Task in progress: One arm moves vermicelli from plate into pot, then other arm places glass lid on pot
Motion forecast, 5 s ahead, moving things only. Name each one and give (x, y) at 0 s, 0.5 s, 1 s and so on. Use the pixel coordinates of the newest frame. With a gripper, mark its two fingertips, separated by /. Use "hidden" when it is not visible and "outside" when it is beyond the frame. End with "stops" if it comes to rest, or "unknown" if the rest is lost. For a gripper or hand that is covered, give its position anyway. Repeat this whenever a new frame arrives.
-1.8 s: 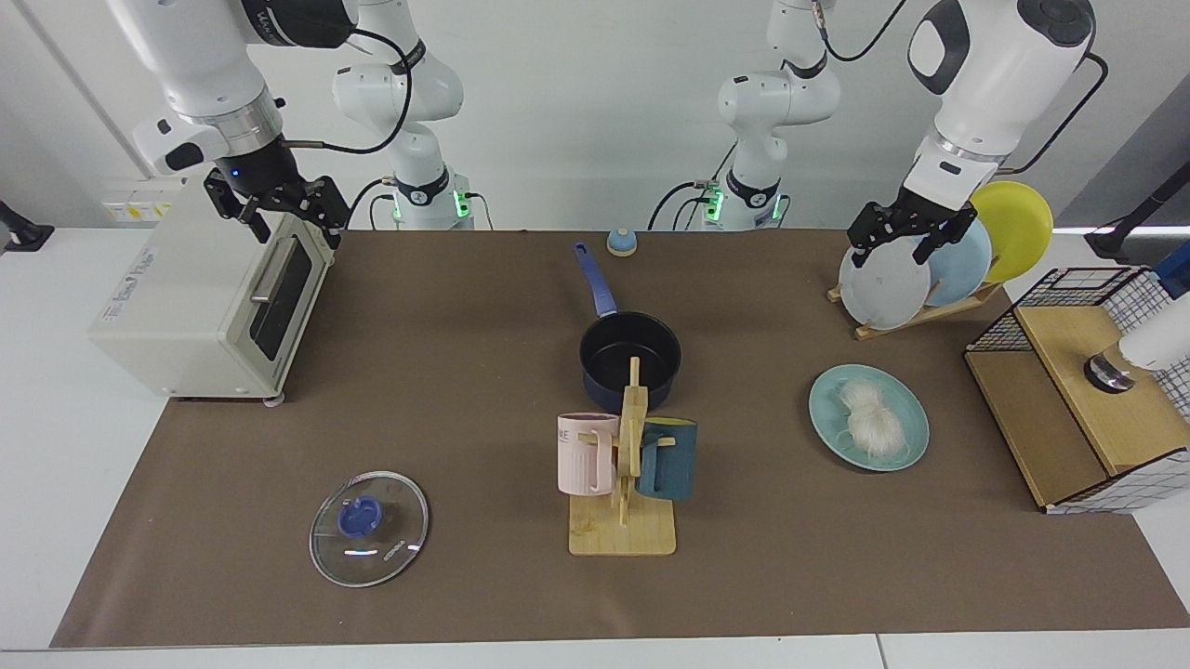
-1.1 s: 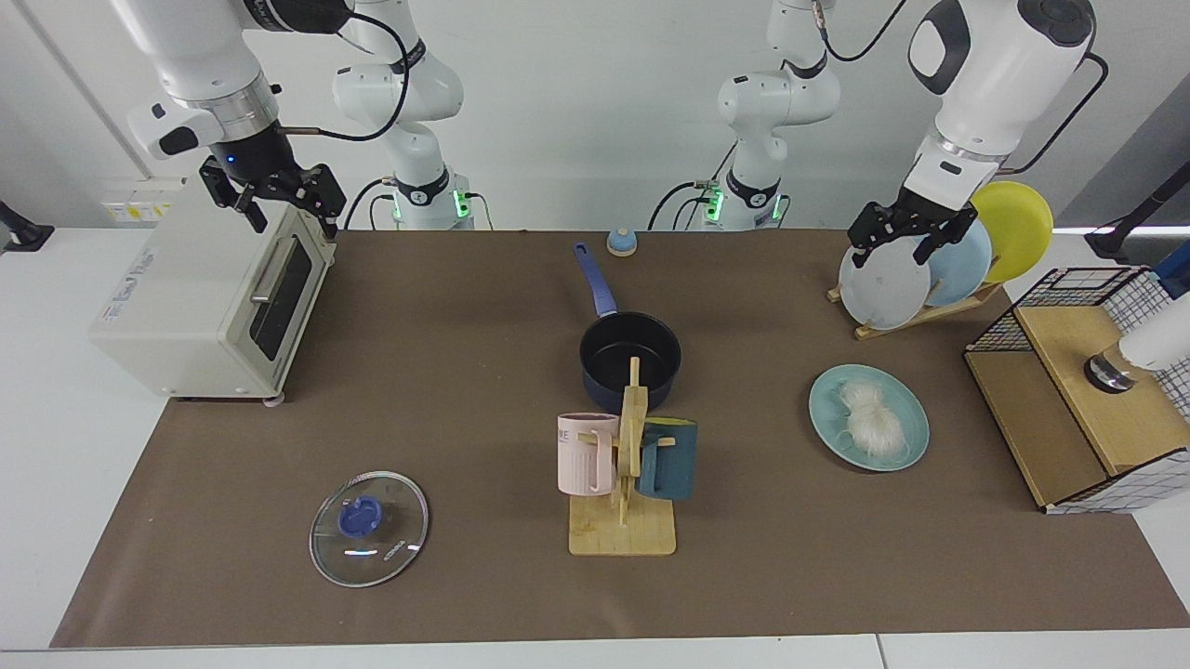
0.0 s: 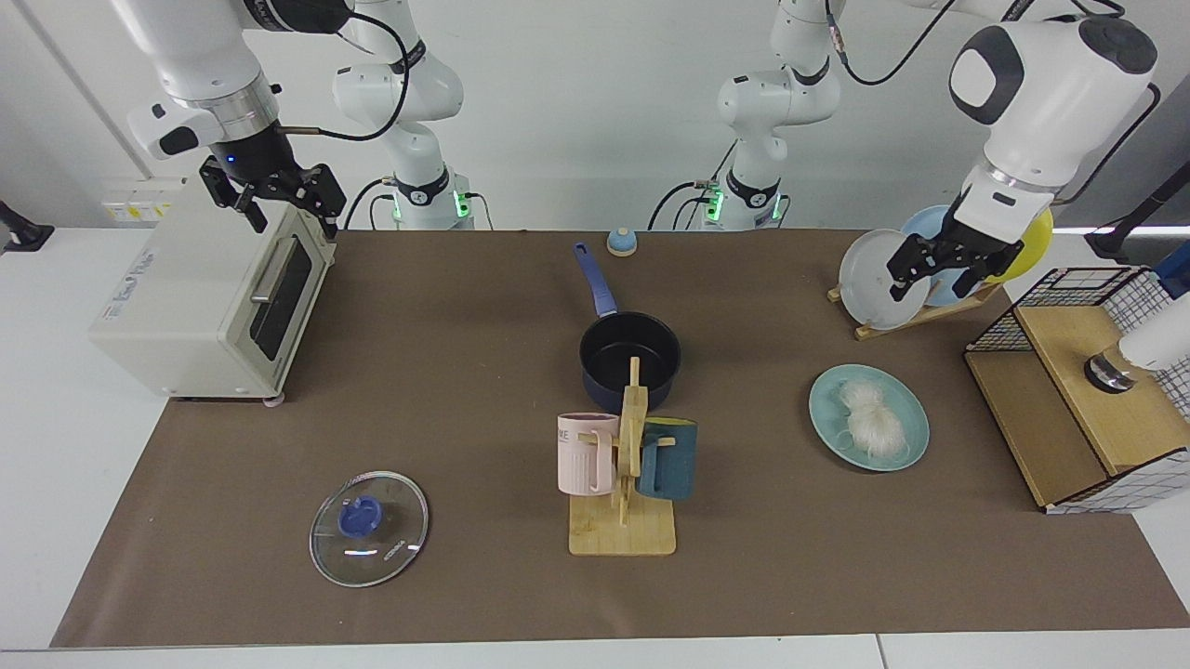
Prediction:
white vermicelli bundle: (872, 418) (872, 418) (872, 418) (872, 418) (874, 418) (879, 391) (789, 347) (690, 343) (645, 355) (631, 365) (626, 368)
glass lid with blue knob: (368, 530) (368, 530) (368, 530) (368, 530) (368, 530) (368, 530) (368, 530) (368, 530) (368, 533) (363, 526) (363, 464)
left gripper: (258, 229)/(331, 234) (249, 251)/(324, 255) (256, 359)/(330, 364) (284, 431)/(357, 433) (306, 479)/(377, 478) (318, 503)/(385, 500) (324, 516)/(389, 512) (334, 521)/(384, 517) (340, 525)/(382, 521) (333, 516)/(378, 512) (329, 454)/(377, 451)
right gripper: (896, 297)/(959, 294) (887, 392)/(946, 390) (864, 428)/(916, 424) (858, 432)/(897, 427) (858, 430)/(884, 426) (865, 403)/(880, 398) (773, 350)/(786, 344) (670, 337)/(683, 333) (624, 349)/(638, 345) (612, 362)/(628, 358) (607, 367)/(645, 366)

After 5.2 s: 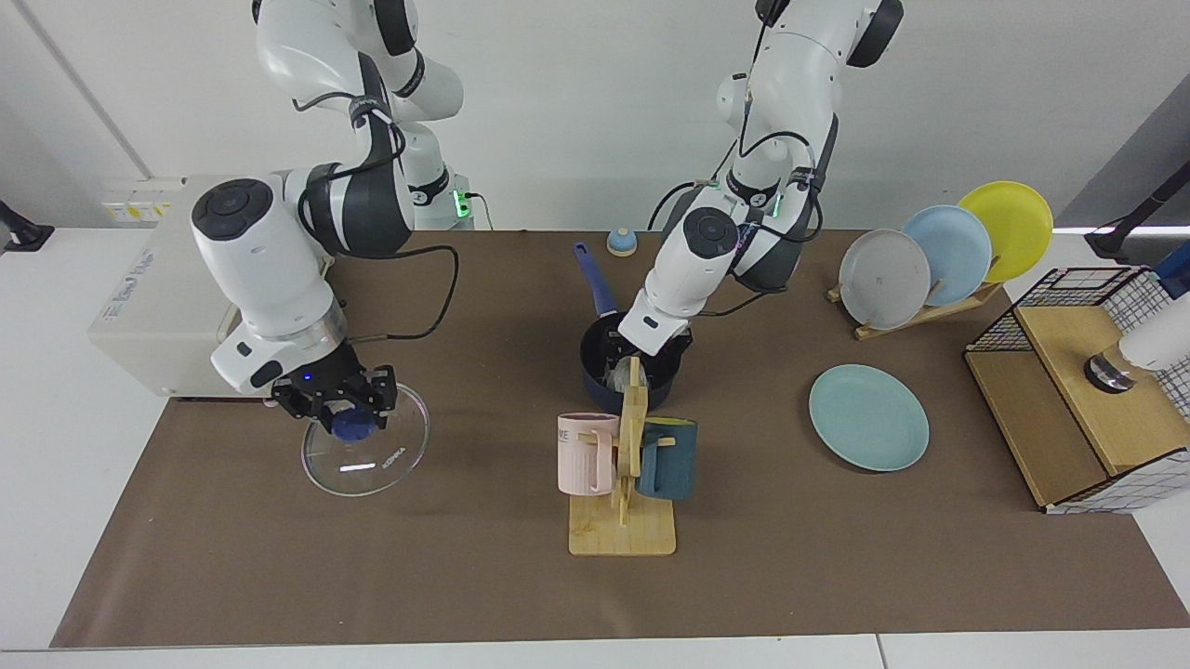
glass lid with blue knob: (364, 439) (368, 355) (493, 319) (583, 315) (623, 344) (639, 355) stops
left gripper: (329, 429)/(377, 426) (335, 342)/(385, 338) (465, 303)/(513, 302) (561, 298)/(607, 298) (603, 326)/(647, 324) (622, 336)/(665, 334) (615, 338)/(656, 336) (614, 338)/(656, 336) (609, 337)/(661, 335) (602, 333)/(664, 333) (564, 313)/(630, 319)
right gripper: (606, 368)/(653, 368) (649, 336)/(712, 334) (789, 293)/(853, 289) (897, 270)/(960, 266) (877, 271)/(942, 275) stops

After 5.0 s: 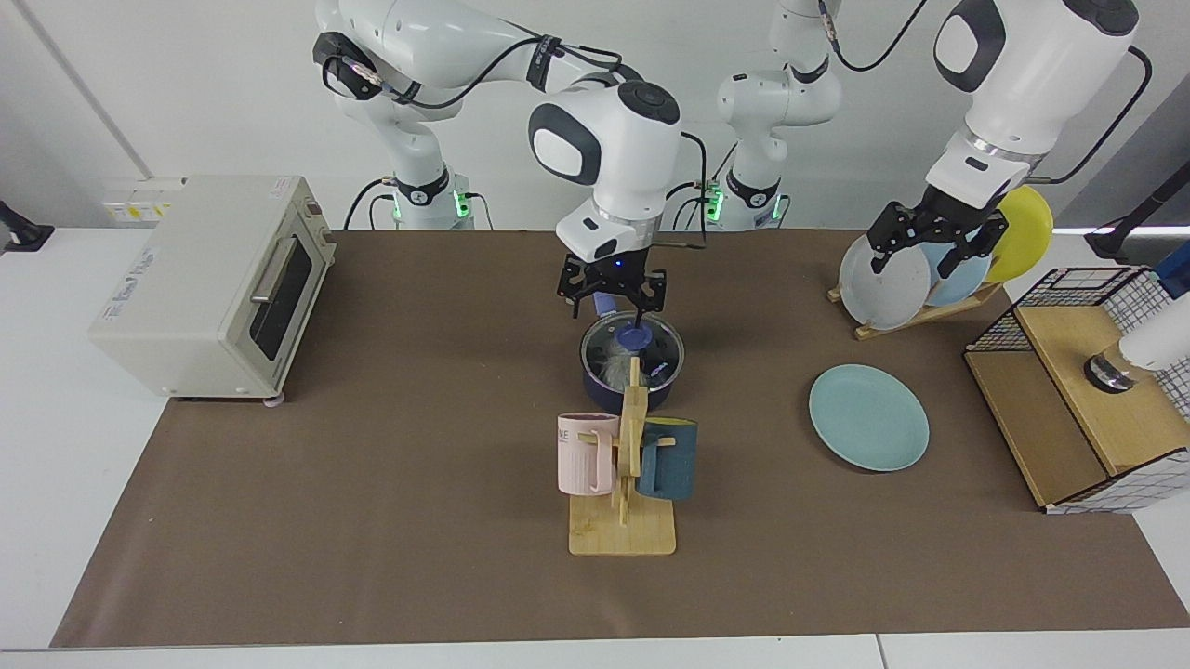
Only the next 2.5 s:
left gripper: (575, 316)/(640, 322) (443, 275)/(515, 284) (320, 275)/(392, 286) (294, 279)/(366, 288) (294, 267)/(366, 277) (294, 260)/(366, 269)

